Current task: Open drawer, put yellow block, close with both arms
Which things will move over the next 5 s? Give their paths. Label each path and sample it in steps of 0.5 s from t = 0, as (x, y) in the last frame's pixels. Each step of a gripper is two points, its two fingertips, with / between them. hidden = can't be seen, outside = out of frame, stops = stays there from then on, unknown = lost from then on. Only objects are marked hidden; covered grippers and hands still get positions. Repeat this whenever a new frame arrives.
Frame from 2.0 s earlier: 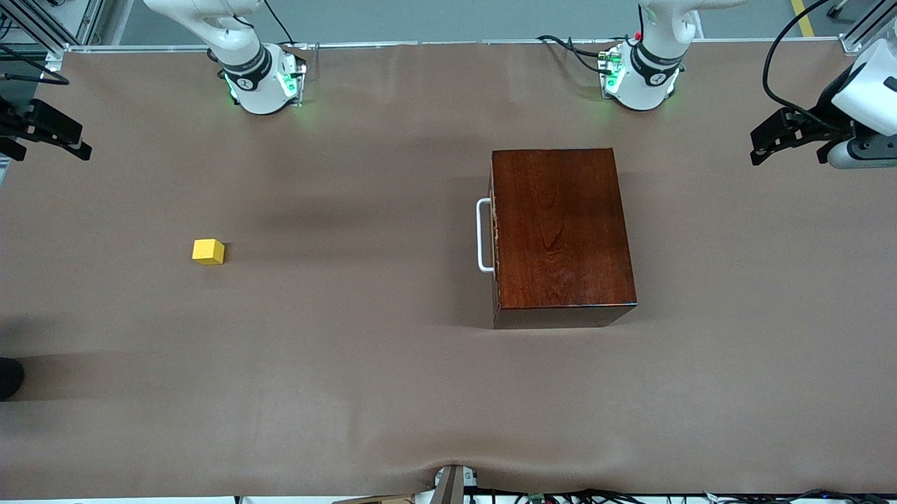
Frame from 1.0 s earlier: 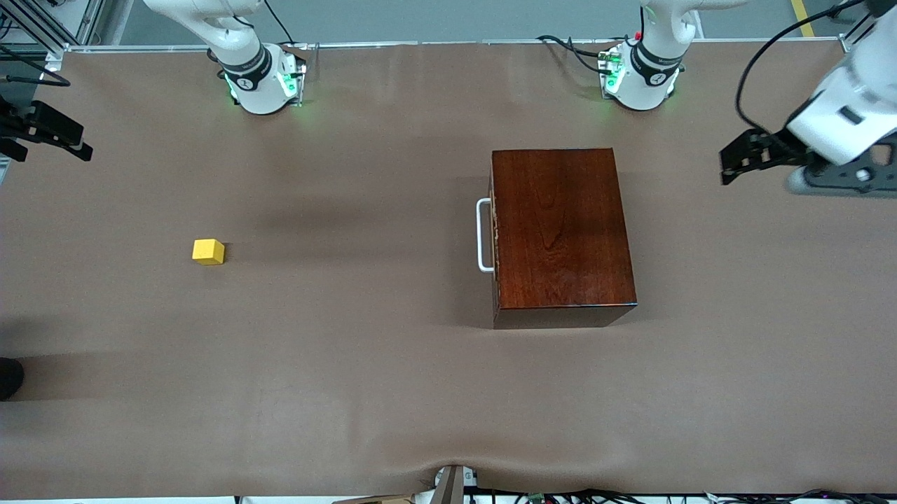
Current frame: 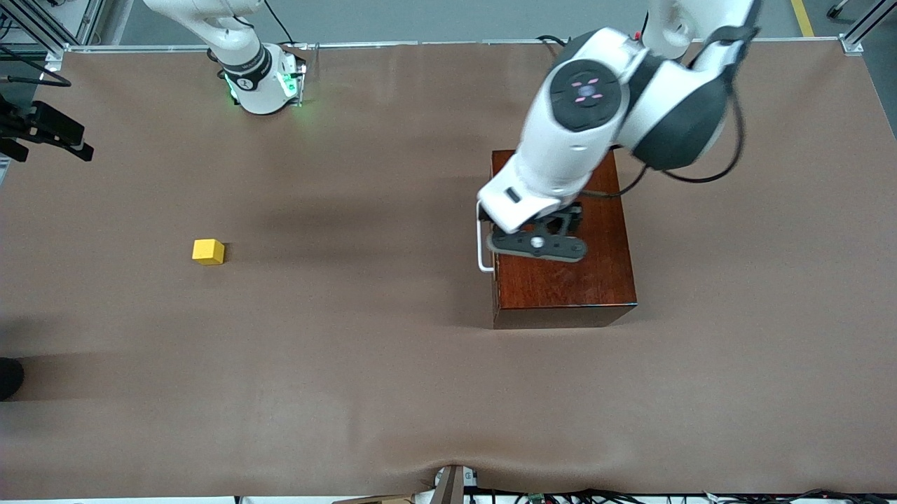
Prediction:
wooden drawer with white handle: (549, 234) (549, 234) (549, 234) (549, 234) (549, 234) (549, 234) (548, 234) (543, 235) (535, 235) (529, 235) (524, 235)
robot's left gripper: (495, 227)/(547, 234) (438, 235)/(484, 238) (425, 242)/(467, 243) (429, 240)/(468, 239) (438, 237)/(476, 232) (441, 239)/(478, 231) (444, 240)/(480, 231) (439, 246)/(475, 236) (429, 246)/(466, 236) (423, 245)/(460, 235) (419, 244)/(456, 235)

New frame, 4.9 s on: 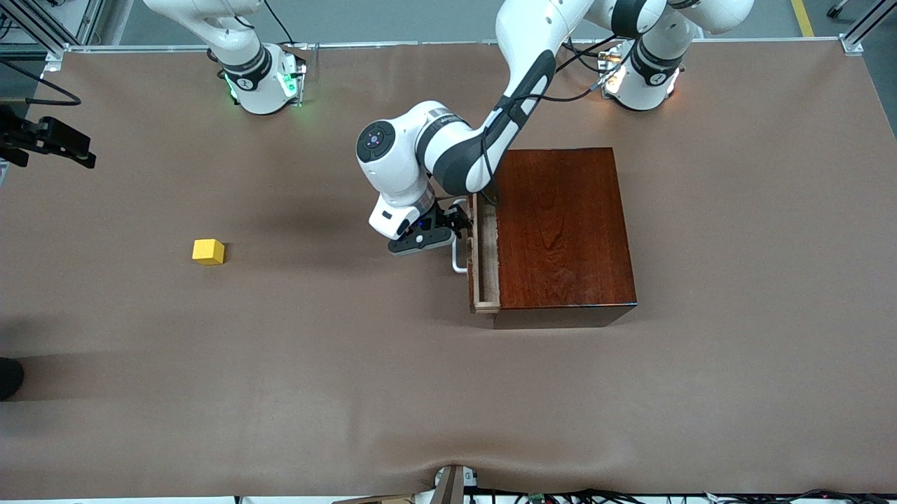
wooden drawer with white handle: (526, 235) (521, 235) (517, 235) (511, 236) (506, 237) stops
robot's left gripper: (420, 244)/(457, 235) (414, 242)/(452, 234) (409, 241)/(447, 233) (402, 241)/(441, 234) (397, 240)/(435, 233) (393, 240)/(432, 234) (389, 240)/(428, 234) (386, 239)/(429, 232) (488, 244)/(541, 233) (622, 251)/(681, 244) (708, 225)/(766, 220)
robot's right gripper: (28, 161)/(91, 162) (30, 162)/(92, 163) (30, 162)/(92, 164) (30, 163)/(91, 164) (31, 164)/(93, 166) (31, 164)/(93, 166) (32, 165)/(94, 167) (32, 166)/(94, 168) (51, 183)/(109, 185) (69, 223)/(124, 222) (91, 246)/(137, 247)

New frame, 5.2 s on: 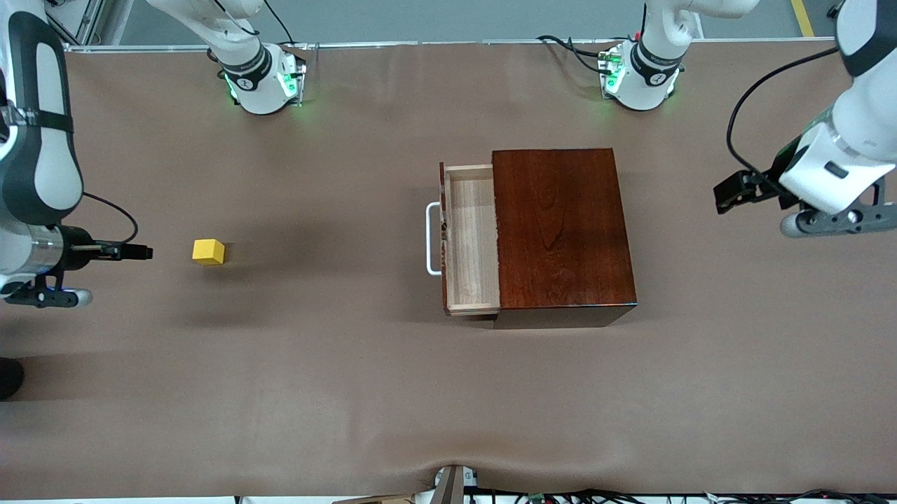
yellow block: (209, 252) (209, 252) (209, 252) (209, 252) (212, 252) (213, 250) (193, 249) (174, 251) (203, 244) (235, 238) (301, 220)
robot's left gripper: (719, 211)/(778, 206) (737, 175)/(794, 171) (751, 180)/(810, 178) (736, 179)/(795, 179) (736, 180)/(795, 180) (736, 183)/(795, 183) stops
robot's right gripper: (106, 250)/(147, 253) (144, 254)/(181, 256) (166, 254)/(201, 256) (183, 251)/(218, 252) (193, 253)/(215, 254) (195, 252)/(214, 253) (177, 251)/(198, 251) (152, 253)/(175, 255) (181, 245)/(205, 250) (215, 236)/(238, 247) (284, 214)/(305, 229)

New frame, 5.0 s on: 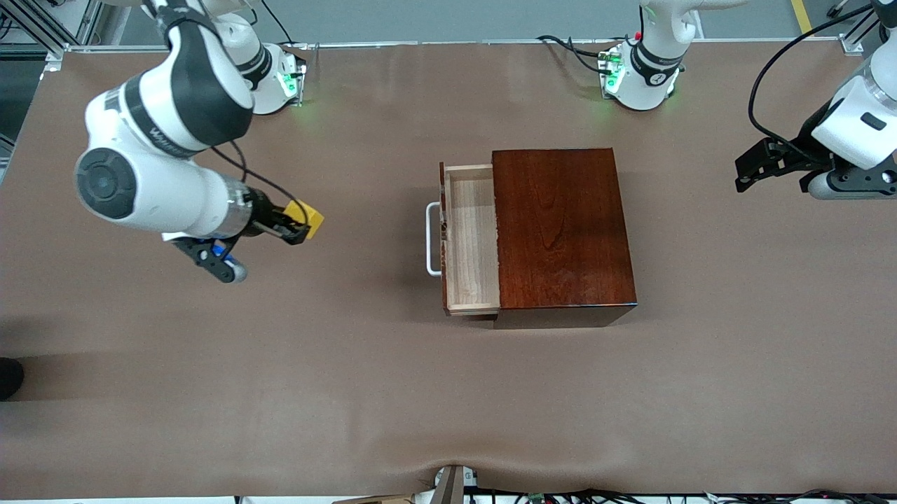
yellow block: (303, 220) (375, 213) (428, 211) (465, 211) (471, 219) (473, 227) stops
robot's right gripper: (286, 214)/(307, 228) (368, 201)/(384, 221) (422, 204)/(431, 227) (456, 205)/(465, 227) (462, 213)/(470, 235) (463, 222)/(470, 243) (462, 220)/(471, 247) (455, 201)/(470, 239) (415, 205)/(426, 250) (347, 216)/(353, 267) (278, 199)/(296, 247)

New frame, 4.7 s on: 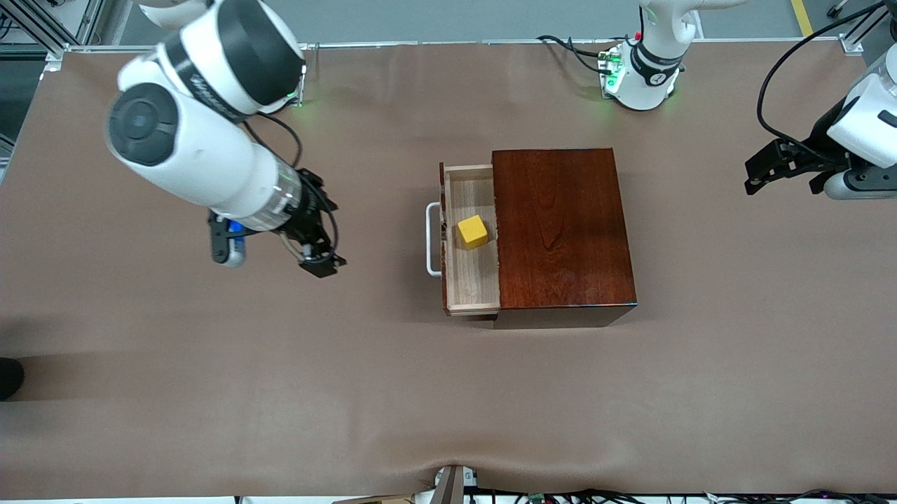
robot's left gripper: (749, 190)/(810, 189) (749, 190)/(809, 189) (752, 187)/(813, 187) (677, 182)/(737, 183) (547, 189)/(599, 180) (500, 197)/(550, 188) (416, 226)/(458, 210) (389, 242)/(425, 224) (387, 254)/(421, 234) stops
robot's right gripper: (333, 211)/(341, 262) (251, 196)/(274, 243) (141, 188)/(176, 222) (62, 175)/(117, 183) (41, 152)/(100, 153) (32, 138)/(94, 136) (27, 142)/(89, 140) (27, 148)/(89, 147) (22, 148)/(84, 147) stops

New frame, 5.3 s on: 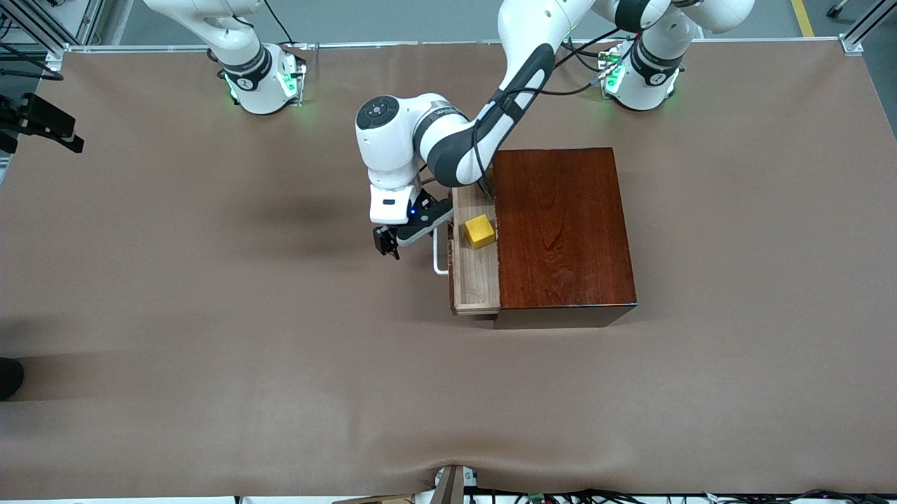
wooden drawer with white handle: (506, 237) (507, 237) (513, 237) (519, 237) (529, 236) (543, 234) stops
yellow block: (479, 231) (481, 231) (485, 231) (491, 231) (500, 230) hidden hidden hidden hidden hidden hidden
robot's left gripper: (396, 256)/(428, 234) (397, 256)/(429, 234) (402, 256)/(434, 234) (408, 258)/(439, 234) (419, 260)/(448, 235) (441, 271)/(469, 243) (445, 274)/(472, 246) (437, 270)/(465, 241) (442, 270)/(472, 238) (526, 288)/(565, 256) (604, 284)/(651, 258)

